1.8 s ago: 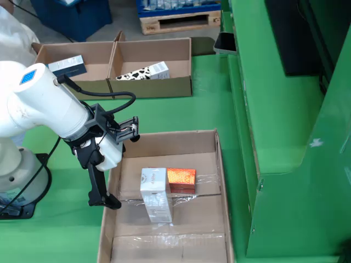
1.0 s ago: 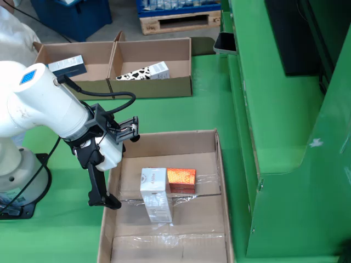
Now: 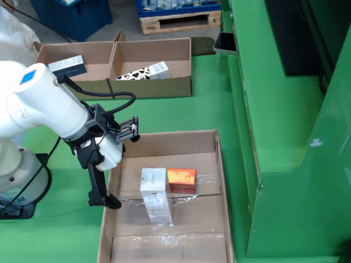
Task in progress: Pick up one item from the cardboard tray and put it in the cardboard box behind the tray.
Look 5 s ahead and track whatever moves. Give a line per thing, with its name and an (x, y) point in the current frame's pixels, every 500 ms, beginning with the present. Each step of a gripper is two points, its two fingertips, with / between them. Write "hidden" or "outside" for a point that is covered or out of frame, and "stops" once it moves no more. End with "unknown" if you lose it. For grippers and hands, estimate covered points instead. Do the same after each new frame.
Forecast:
robot's right gripper: (123, 149)/(122, 198) (123, 149)/(122, 198) (123, 149)/(122, 198) (124, 149)/(122, 198) (130, 153)/(130, 202) (140, 150)/(142, 199) (140, 149)/(142, 198) (141, 149)/(143, 198) (143, 159)/(144, 208) (153, 148)/(155, 198) (153, 148)/(156, 197)

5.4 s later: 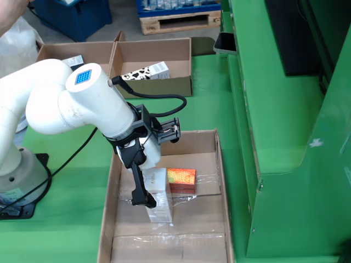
robot's right gripper: (153, 148)/(156, 197) (154, 151)/(156, 201) (153, 153)/(155, 202) (153, 153)/(155, 202) (153, 153)/(155, 202) (155, 159)/(157, 200) (158, 169)/(159, 194) (158, 172)/(159, 192) stops

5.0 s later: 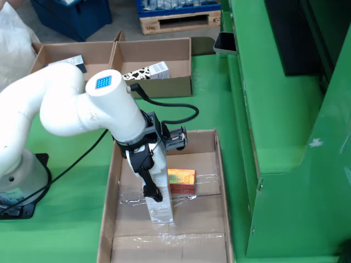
tall white carton: (158, 195) (156, 187) (163, 169) (170, 162) (173, 151) (174, 147) (175, 145) (177, 142) (177, 142) (180, 124) (180, 104)
robot's right gripper: (157, 174)/(158, 192) (156, 162)/(158, 180) (163, 145)/(165, 164) (168, 139)/(170, 158) (170, 128)/(172, 147) (171, 119)/(174, 138) (173, 115)/(175, 134) (173, 115)/(175, 134) (173, 115)/(175, 134) (178, 94)/(183, 111) (175, 83)/(182, 99)

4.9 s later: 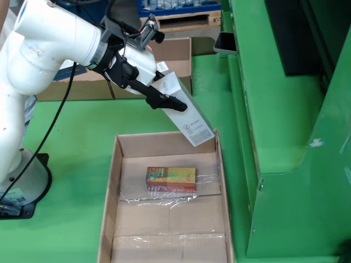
tall white carton: (182, 109) (173, 92) (164, 85) (155, 78) (150, 65) (145, 51) (142, 44) (132, 43) (120, 43) (113, 42) (111, 38)
robot's right gripper: (176, 84)/(183, 100) (164, 68)/(174, 81) (153, 62)/(164, 74) (144, 55)/(157, 66) (136, 42)/(150, 51) (134, 32)/(148, 40) (131, 25)/(146, 32) (119, 25)/(134, 31) (105, 24)/(121, 29) (98, 23)/(114, 27) (95, 19)/(112, 23)

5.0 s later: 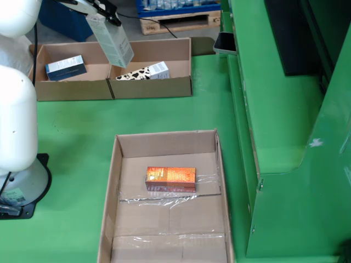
tall white carton: (111, 38) (111, 38) (111, 38) (125, 32) (139, 27) (152, 17) (166, 2) stops
robot's right gripper: (95, 19)/(112, 23) (95, 19)/(112, 23) (96, 18)/(112, 23) (104, 17)/(120, 21) (120, 11)/(136, 14) outside outside stops

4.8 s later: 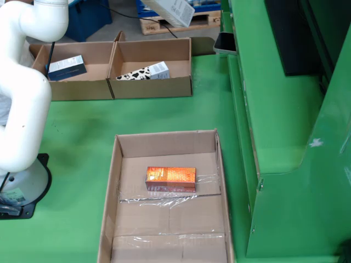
tall white carton: (165, 2) (165, 2) (166, 2) (165, 9) (153, 13) (148, 20) (144, 27) (143, 33) (139, 41) (133, 47) (133, 48)
robot's right gripper: outside outside outside outside outside outside/(148, 1) (129, 4)/(144, 6) (131, 12)/(147, 15) (124, 23)/(140, 28) (122, 28)/(138, 33) (122, 28)/(138, 33)

